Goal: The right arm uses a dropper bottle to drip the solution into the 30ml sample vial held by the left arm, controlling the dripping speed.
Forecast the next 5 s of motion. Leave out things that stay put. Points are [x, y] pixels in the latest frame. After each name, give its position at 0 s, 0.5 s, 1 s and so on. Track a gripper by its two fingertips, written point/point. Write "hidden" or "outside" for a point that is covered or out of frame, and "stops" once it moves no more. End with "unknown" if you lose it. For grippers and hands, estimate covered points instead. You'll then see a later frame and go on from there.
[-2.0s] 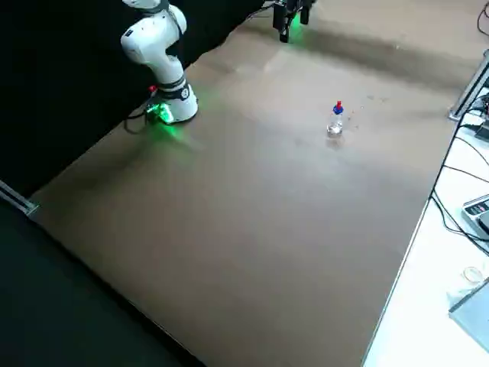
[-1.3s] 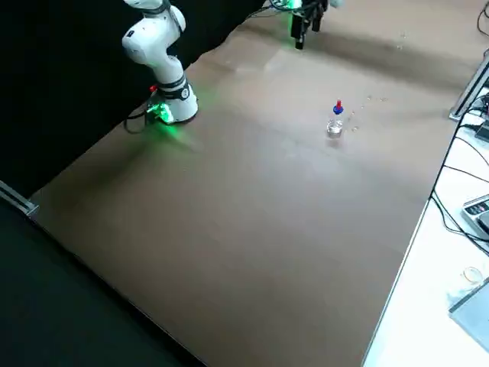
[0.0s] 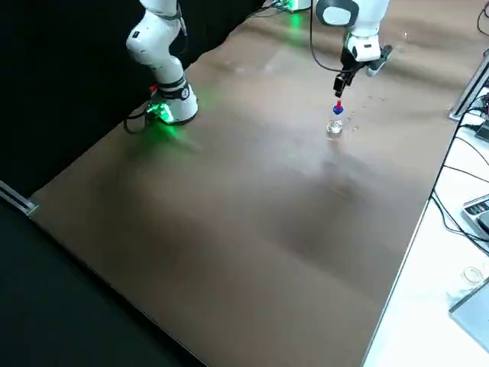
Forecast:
robot's left gripper: outside outside outside/[436, 1] [408, 23]/[426, 28] [402, 32]/[420, 37] [398, 36]/[415, 42] [395, 40]/[413, 46] [395, 41]/[412, 46] [394, 41]/[411, 47] [394, 43]/[408, 48] [395, 44]/[407, 48]
robot's right gripper: [339, 96]/[347, 85] [339, 103]/[347, 94] [338, 106]/[345, 98] [338, 107]/[343, 100] [337, 108]/[342, 103] stops

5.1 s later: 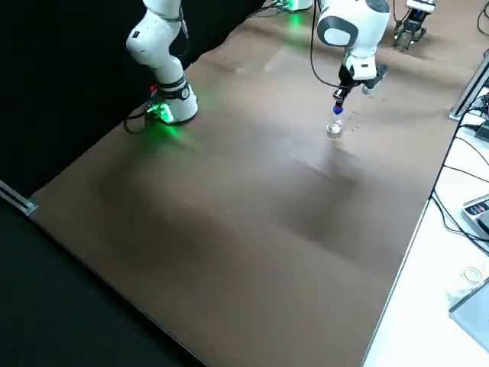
glass dropper with red bulb: [337, 113] [337, 113] [337, 113] [337, 113] [337, 112] [337, 110] [336, 105] [339, 100] [341, 95] [342, 90] [344, 81]
small clear sample vial: [401, 42] [401, 42] [402, 43] [402, 43] [401, 42] [399, 42] [394, 42] [385, 45] [378, 49] [371, 53] [367, 56]
robot's left gripper: [395, 45]/[406, 48] [396, 45]/[405, 48] [397, 46]/[403, 48] [398, 46]/[403, 48] [398, 46]/[404, 47] [395, 45]/[401, 48] [388, 47]/[394, 49] [373, 53]/[380, 56] [364, 58]/[371, 61] [361, 62]/[368, 64] [361, 62]/[368, 64]
robot's right gripper: [339, 105]/[339, 104] [339, 105]/[340, 104] [339, 105]/[340, 104] [338, 106]/[340, 104] [339, 105]/[340, 103] [340, 103]/[342, 101] [338, 94]/[340, 92] [340, 90]/[342, 88] [343, 87]/[345, 85] [344, 80]/[345, 78] [344, 72]/[346, 70]

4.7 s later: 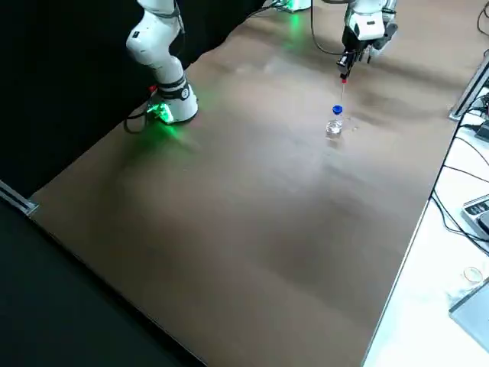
glass dropper with red bulb: [343, 88] [344, 77] [348, 67] [352, 57] [354, 50] [356, 46] stops
small clear sample vial: [369, 54] [366, 56] [363, 58] [360, 59] stops
robot's left gripper: [361, 62]/[368, 64] [361, 63]/[368, 65] [357, 66]/[364, 68] [354, 67]/[361, 68] stops
robot's right gripper: [344, 77]/[345, 75] [345, 68]/[346, 66] [347, 56]/[349, 53] [351, 45]/[353, 42] [355, 36]/[357, 33] [357, 30]/[359, 27] [358, 29]/[360, 26] [357, 31]/[359, 28] [356, 33]/[358, 30] stops

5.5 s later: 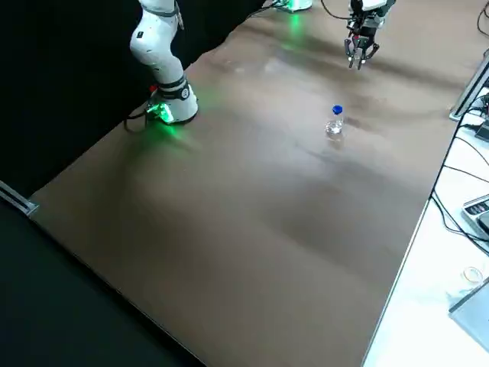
glass dropper with red bulb: [355, 44] [355, 44] [356, 43] [357, 41] [355, 45] [351, 56] [345, 74] [343, 82] [342, 89] [341, 95] [341, 97]
small clear sample vial: [357, 62] [357, 62] [358, 61] [360, 61] [366, 59] [376, 56] [392, 47] [399, 47] [405, 46] [410, 45] [411, 45]
robot's left gripper: [352, 69]/[359, 70] [352, 69]/[359, 70] [352, 68]/[359, 70] [353, 68]/[360, 70] [361, 67]/[368, 68] [370, 63]/[377, 65] [385, 54]/[392, 56] [393, 51]/[399, 54] [398, 52]/[404, 54] [410, 45]/[416, 46] [405, 48]/[411, 50]
robot's right gripper: [356, 34]/[357, 32] [356, 34]/[357, 33] [357, 35]/[358, 33] [359, 30]/[360, 29] [358, 29]/[359, 28] [350, 46]/[351, 45] [345, 63]/[346, 62] [343, 76]/[344, 75] [342, 82]/[342, 82] [343, 83]/[344, 83] [342, 86]/[343, 86]

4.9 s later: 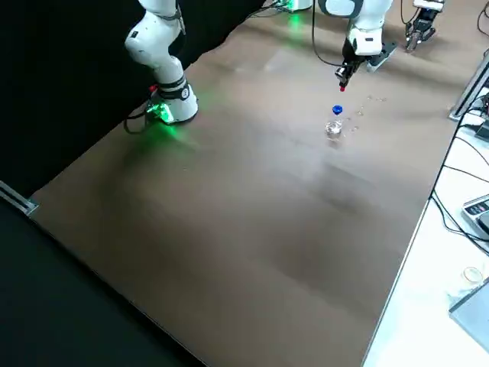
glass dropper with red bulb: [341, 96] [340, 98] [340, 101] [339, 103] [338, 106] [338, 108] stops
robot's left gripper: [408, 46]/[414, 48] [402, 50]/[408, 52] [400, 49]/[411, 52] [399, 45]/[416, 51] [406, 39]/[425, 43] [414, 21]/[432, 27] [416, 4]/[433, 10] outside outside outside outside
robot's right gripper: [343, 86]/[343, 85] [342, 87]/[343, 87] [342, 91]/[342, 90] [340, 93]/[342, 91] [337, 96]/[346, 87] [333, 89]/[343, 78] [309, 64]/[321, 51] [301, 37]/[317, 20] [308, 39]/[322, 21] [304, 42]/[319, 24] [296, 42]/[311, 23]

